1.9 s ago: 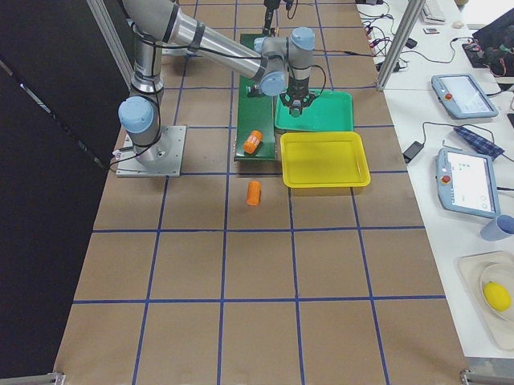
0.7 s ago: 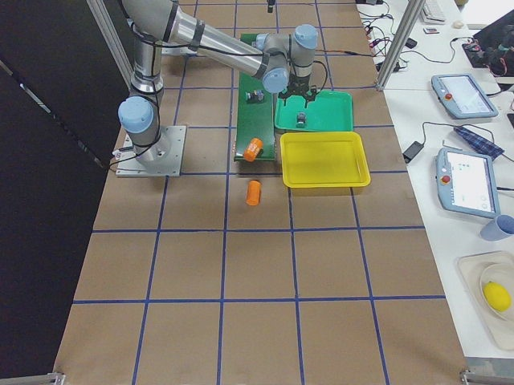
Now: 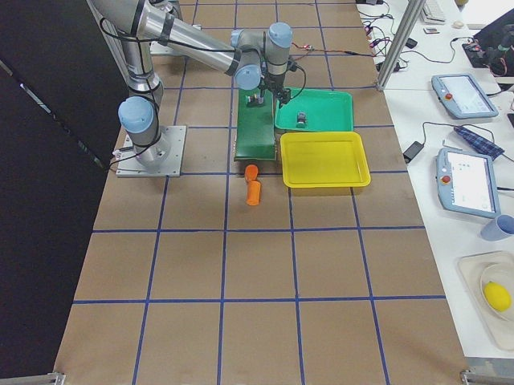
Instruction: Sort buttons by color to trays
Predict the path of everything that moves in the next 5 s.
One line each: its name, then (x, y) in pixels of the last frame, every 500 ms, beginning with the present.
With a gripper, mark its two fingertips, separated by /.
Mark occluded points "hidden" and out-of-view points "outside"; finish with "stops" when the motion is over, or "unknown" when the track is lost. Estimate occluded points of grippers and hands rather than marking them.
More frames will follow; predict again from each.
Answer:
green push button: (255, 100) (255, 103) (255, 105) (259, 105) (278, 98) (297, 91) (301, 93) (300, 99) stops
yellow push button: hidden hidden hidden hidden hidden (259, 78) (259, 80) (259, 82) (259, 85) (259, 88) (259, 90)
orange cylinder with white lettering: (251, 173) (236, 180) (228, 185) (232, 187) (236, 189) (240, 190) stops
robot's right gripper: (263, 97)/(280, 108) (257, 94)/(271, 106) (252, 100)/(263, 110) (257, 105)/(261, 109) (276, 97)/(281, 101) (298, 84)/(305, 86) (294, 80)/(312, 86) (290, 81)/(309, 88) (289, 93)/(306, 104) (273, 98)/(284, 113) (266, 102)/(268, 117)

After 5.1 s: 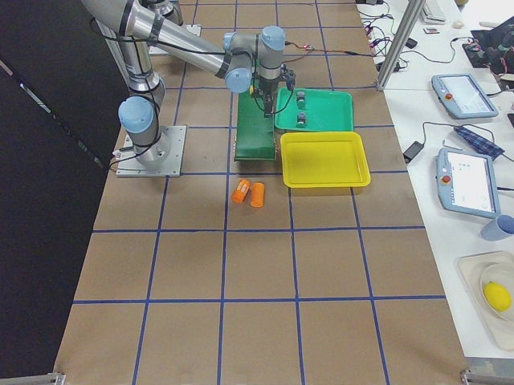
yellow push button: (259, 91) (259, 94) (259, 96) (259, 99) (259, 102) (259, 105) (259, 108) (259, 111) (259, 114) (268, 116) (289, 119)
robot's right gripper: (265, 102)/(267, 117) (264, 103)/(264, 118) (264, 102)/(264, 118) (265, 101)/(264, 117) (265, 102)/(264, 117) (264, 102)/(264, 117) (264, 102)/(263, 117) (262, 105)/(261, 120) (260, 109)/(260, 122) (261, 113)/(261, 120) (282, 109)/(282, 116)

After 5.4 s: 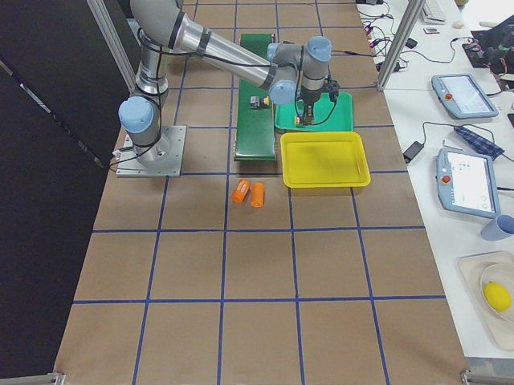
yellow push button: (304, 120) (309, 137) (313, 152) stops
yellow push button: (259, 102) (259, 105) (259, 108) (259, 111) (259, 114) (264, 114) (269, 113) (282, 126) (300, 146) (314, 162) (314, 162)
robot's right gripper: (305, 117)/(305, 125) (316, 130)/(317, 139) (311, 118)/(313, 135) (286, 106)/(287, 122) (268, 106)/(268, 121) (265, 110)/(265, 123) (270, 113)/(270, 119) (294, 119)/(295, 125) (314, 145)/(315, 151) (316, 149)/(319, 162) (308, 117)/(311, 134)

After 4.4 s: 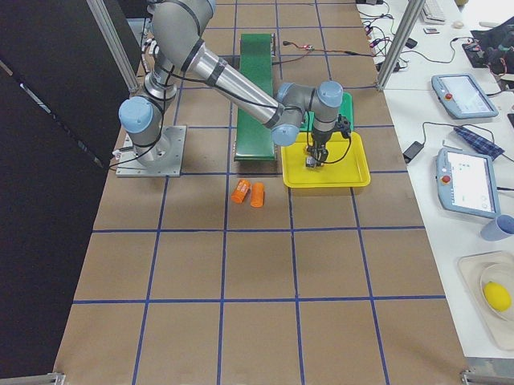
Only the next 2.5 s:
robot's right gripper: (315, 151)/(319, 162) (311, 125)/(314, 142) (292, 77)/(293, 92) (277, 44)/(277, 59) (269, 43)/(269, 57) (266, 43)/(266, 57)

